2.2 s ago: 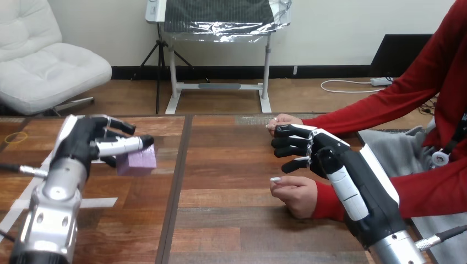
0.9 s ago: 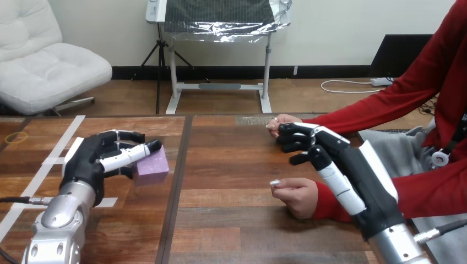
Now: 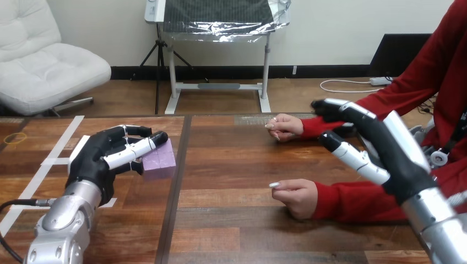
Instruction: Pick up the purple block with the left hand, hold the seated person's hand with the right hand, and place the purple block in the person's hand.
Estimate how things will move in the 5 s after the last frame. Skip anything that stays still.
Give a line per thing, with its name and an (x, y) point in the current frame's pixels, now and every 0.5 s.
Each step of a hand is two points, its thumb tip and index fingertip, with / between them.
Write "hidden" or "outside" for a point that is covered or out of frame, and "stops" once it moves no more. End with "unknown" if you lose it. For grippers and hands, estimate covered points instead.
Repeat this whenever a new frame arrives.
right robot hand: (321, 136)/(312, 104) (320, 140)/(320, 97) (319, 160)/(322, 106) (326, 175)/(324, 123) (332, 190)/(326, 140) (338, 202)/(329, 152) (343, 210)/(331, 160) (346, 216)/(333, 165) (345, 219)/(332, 169) (344, 222)/(331, 173) (341, 222)/(328, 177)

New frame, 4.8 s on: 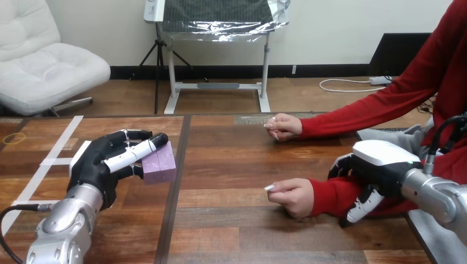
purple block: (158, 163) (158, 163) (158, 163) (158, 163) (158, 163) (157, 163) (157, 163) (156, 162) (158, 159) (160, 156) (161, 152)
left robot hand: (166, 137)/(152, 136) (167, 137)/(152, 135) (167, 136)/(152, 135) (166, 136)/(152, 135) (166, 136)/(151, 135) (166, 136)/(151, 135) (165, 137)/(151, 136) (165, 137)/(150, 135) (167, 134)/(152, 132) (169, 130)/(154, 128) (171, 128)/(156, 125)
right robot hand: (342, 223)/(329, 177) (338, 220)/(325, 177) (334, 218)/(324, 177) (330, 216)/(324, 175) (326, 214)/(325, 174) (324, 215)/(326, 174) (323, 218)/(327, 173) (322, 215)/(328, 172) (322, 206)/(328, 163) (317, 195)/(324, 152) (312, 192)/(320, 148)
human hand on the left: (266, 188)/(270, 196) (263, 189)/(268, 197) (260, 190)/(265, 198) (258, 191)/(264, 199) (255, 192)/(262, 200) (254, 189)/(261, 198) (254, 186)/(260, 196) (255, 183)/(259, 194) (254, 169)/(251, 187) (253, 143)/(236, 182) (248, 132)/(229, 179)

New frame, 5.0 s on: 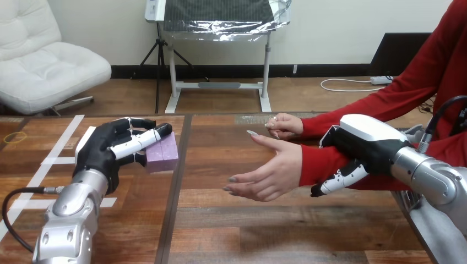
purple block: (161, 152) (163, 150) (164, 148) (168, 145) (174, 141) (184, 138) (193, 134) (202, 136) (211, 138) (216, 140) (220, 138)
left robot hand: (171, 128)/(155, 125) (173, 126)/(157, 123) (174, 125)/(159, 121) (179, 122)/(164, 118) (186, 119)/(170, 115) (195, 117)/(179, 113) (204, 115)/(188, 112) (213, 119)/(198, 115) (223, 123)/(207, 118) (229, 124)/(213, 119) (233, 122)/(217, 117)
right robot hand: (312, 192)/(320, 148) (311, 194)/(318, 150) (309, 195)/(316, 151) (302, 193)/(309, 148) (294, 191)/(302, 145) (284, 186)/(294, 140) (274, 182)/(285, 134) (271, 181)/(281, 133) (267, 180)/(277, 132) stops
human hand on the left: (248, 132)/(229, 179) (246, 134)/(226, 180) (243, 135)/(223, 180) (238, 131)/(217, 176) (231, 126)/(208, 171) (224, 116)/(196, 164) (217, 106)/(184, 157) (219, 116)/(187, 157) (221, 125)/(189, 157) (225, 127)/(195, 156) (229, 125)/(199, 154)

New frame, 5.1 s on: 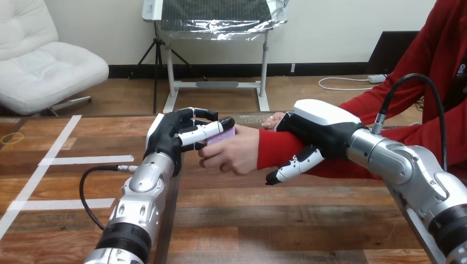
purple block: (220, 137) (224, 136) (226, 133) (231, 132) (231, 133) (231, 141) (232, 150) (233, 159) (240, 163) (247, 168) (260, 173)
left robot hand: (233, 121)/(217, 117) (238, 120)/(221, 115) (238, 117)/(223, 113) (242, 116)/(228, 102) (237, 96)/(234, 86) (225, 104)/(222, 97) (212, 111)/(209, 107) (200, 118)/(197, 117) (194, 131)/(192, 127) (188, 144)/(188, 136) (190, 147)/(189, 139)
right robot hand: (267, 179)/(277, 131) (268, 179)/(277, 131) (269, 177)/(279, 128) (270, 181)/(279, 129) (269, 175)/(282, 127) (271, 178)/(283, 133) (274, 181)/(284, 139) (277, 184)/(285, 144) (284, 171)/(290, 133) (290, 158)/(296, 123) (296, 145)/(306, 102)
human hand on the left: (229, 125)/(200, 153) (233, 123)/(204, 151) (236, 121)/(207, 149) (242, 117)/(211, 150) (241, 113)/(209, 145) (237, 123)/(211, 155) (234, 133)/(214, 165) (231, 143)/(217, 175) (237, 147)/(223, 177) (243, 151)/(229, 179) (258, 156)/(243, 183)

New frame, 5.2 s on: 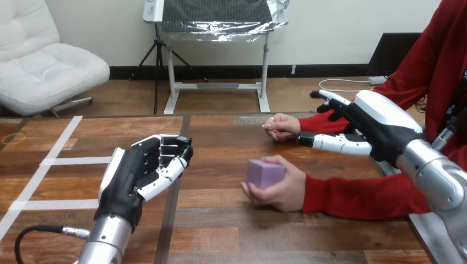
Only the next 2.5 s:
left robot hand: (190, 149)/(190, 141) (196, 146)/(196, 136) (201, 136)/(201, 128) (208, 133)/(207, 118) (215, 129)/(214, 107) (220, 126)/(220, 98)
right robot hand: (298, 139)/(311, 94) (301, 131)/(306, 86) (322, 131)/(290, 89) (331, 144)/(287, 103) (341, 156)/(284, 116) (349, 166)/(282, 127)

